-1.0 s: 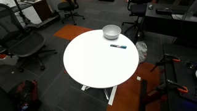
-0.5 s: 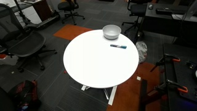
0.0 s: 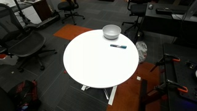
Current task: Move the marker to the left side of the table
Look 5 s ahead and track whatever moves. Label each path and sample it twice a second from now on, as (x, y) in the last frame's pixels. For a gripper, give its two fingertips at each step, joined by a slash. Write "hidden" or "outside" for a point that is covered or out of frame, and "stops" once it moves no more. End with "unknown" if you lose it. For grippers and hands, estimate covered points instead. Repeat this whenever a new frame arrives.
teal-capped marker: (119, 47) (119, 47) (119, 47) (119, 47) (119, 47) (119, 47) (118, 47) (118, 47) (118, 47) (112, 50) (104, 54)
gripper: outside/(154, 1) (139, 13)/(140, 20) (134, 28)/(134, 36) (127, 35)/(126, 42) (121, 36)/(119, 43) (119, 39)/(117, 45) (119, 41)/(117, 48) (118, 44)/(117, 47) (117, 45)/(117, 47) (111, 50)/(111, 51) (102, 54)/(103, 55)

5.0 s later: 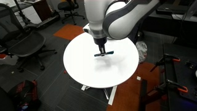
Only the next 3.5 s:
teal-capped marker: (104, 54) (99, 60) (95, 59) (92, 59) (90, 57) (90, 57) (91, 58) (92, 58)
gripper: (102, 54)/(103, 55) (97, 60)/(98, 62) (93, 58)/(94, 60) (91, 58)/(90, 60) (89, 55)/(87, 57) (89, 54)/(87, 55) (90, 55)/(87, 56) (92, 52)/(83, 57)

